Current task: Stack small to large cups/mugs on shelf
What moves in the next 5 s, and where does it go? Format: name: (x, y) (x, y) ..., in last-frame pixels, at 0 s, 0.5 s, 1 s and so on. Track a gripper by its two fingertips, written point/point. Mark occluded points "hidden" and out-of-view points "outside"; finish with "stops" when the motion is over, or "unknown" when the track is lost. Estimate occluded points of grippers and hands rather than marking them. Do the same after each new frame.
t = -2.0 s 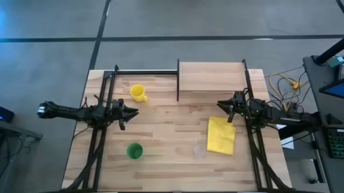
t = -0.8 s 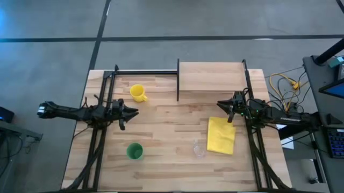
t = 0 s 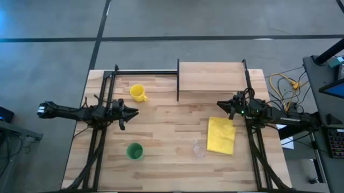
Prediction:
robot's left gripper: (138, 111)/(139, 114) (138, 110)/(138, 112) (131, 99)/(132, 102) (150, 93)/(151, 97) (161, 95)/(162, 99) (153, 90)/(154, 94) (148, 88)/(149, 92) stops
robot's right gripper: (217, 103)/(217, 102) (218, 98)/(219, 97) (219, 89)/(220, 88) (212, 99)/(212, 97) (213, 128)/(213, 124) (204, 141)/(206, 137) (201, 144)/(203, 141) stops

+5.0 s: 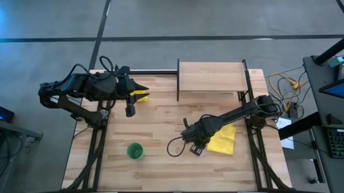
clear plastic cup: (200, 149) (199, 146) (195, 109) (191, 78) stops
robot's left gripper: (149, 89)/(149, 93) (149, 89)/(149, 93) (148, 87)/(149, 91) (149, 87)/(149, 91) (149, 87)/(149, 91) (148, 88)/(148, 92) (147, 86)/(148, 90) (139, 90)/(140, 93) (131, 99)/(133, 101) (141, 89)/(142, 91) (136, 92)/(136, 94)
robot's right gripper: (201, 145)/(203, 142) (200, 142)/(200, 142) (192, 106)/(192, 106) (201, 71)/(201, 71) (198, 71)/(198, 71) (196, 73)/(197, 72) (192, 67)/(194, 65) (193, 88)/(194, 85) (189, 118)/(190, 115) (189, 125)/(190, 122) (188, 126)/(189, 123)

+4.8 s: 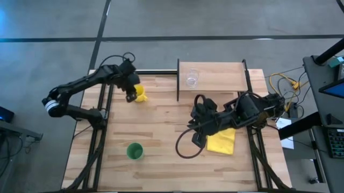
yellow mug: (138, 93) (139, 93) (139, 93) (139, 92) (140, 92) (141, 92) (143, 96) (145, 100) (148, 105) stops
robot's left gripper: (136, 90)/(137, 92) (137, 92)/(137, 94) (138, 94)/(138, 96) (137, 91)/(137, 94) (138, 92)/(139, 94) (139, 94)/(139, 95) (142, 93)/(142, 93) (142, 100)/(142, 100) (145, 111)/(145, 111) stops
robot's right gripper: (188, 126)/(189, 123) (188, 126)/(189, 123) (188, 126)/(189, 123) (188, 126)/(189, 123) (188, 126)/(189, 123) (187, 122)/(188, 120) (179, 113)/(181, 109) (160, 101)/(162, 98) (154, 103)/(156, 100) stops

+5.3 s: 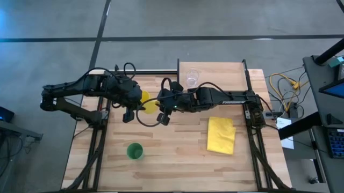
yellow mug: (148, 102) (148, 102) (148, 101) (157, 96) (181, 83) (204, 77) (213, 78) stops
robot's left gripper: (146, 108)/(146, 108) (147, 108)/(147, 108) (147, 108)/(147, 108) (147, 105)/(147, 109) (144, 98)/(144, 102) (143, 98)/(143, 102) (144, 98)/(144, 102) (146, 99)/(146, 103) stops
robot's right gripper: (157, 103)/(159, 100) (157, 102)/(158, 99) (156, 100)/(157, 98) (159, 99)/(160, 98) (193, 85)/(194, 84) (210, 84)/(211, 84) (218, 85)/(220, 84) (219, 88)/(220, 87) (219, 84)/(221, 84) stops

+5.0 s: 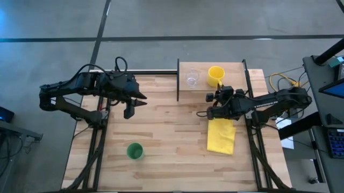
green cup: (135, 151) (135, 151) (135, 151) (135, 151) (135, 151) (135, 151) (135, 151) (138, 151) (155, 145) (171, 135) (177, 132)
robot's left gripper: (147, 99)/(147, 103) (147, 99)/(147, 103) (147, 99)/(147, 103) (147, 99)/(147, 103) (140, 114)/(140, 118) (131, 136)/(132, 140) (133, 142)/(133, 146) (135, 145)/(135, 147) (155, 137)/(155, 137) (169, 130)/(169, 130) (174, 124)/(174, 124)
robot's right gripper: (218, 84)/(220, 83) (217, 84)/(218, 84) (214, 84)/(219, 84) (205, 83)/(209, 82) (190, 105)/(193, 102) (182, 127)/(184, 123) (179, 132)/(180, 128) (178, 136)/(178, 131) (174, 142)/(173, 137) (175, 143)/(174, 138) (180, 144)/(180, 140)

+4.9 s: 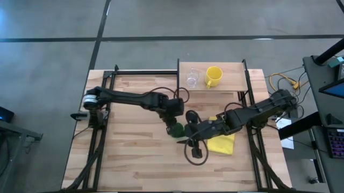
robot's left gripper: (176, 123)/(176, 123) (174, 123)/(174, 123) (175, 123)/(175, 123) (175, 122)/(175, 122) (176, 122)/(176, 122) (177, 122)/(177, 123) (179, 121)/(180, 124) (181, 118)/(182, 121) (168, 104)/(168, 108) (152, 92)/(151, 96) (157, 96)/(157, 99)
robot's right gripper: (178, 142)/(177, 138) (187, 143)/(186, 140) (187, 142)/(187, 139) (187, 142)/(187, 139) (187, 142)/(187, 139) (187, 142)/(187, 139) (188, 142)/(188, 139) (189, 138)/(189, 135) (184, 135)/(184, 132) (182, 136)/(182, 133) (182, 136)/(182, 134)

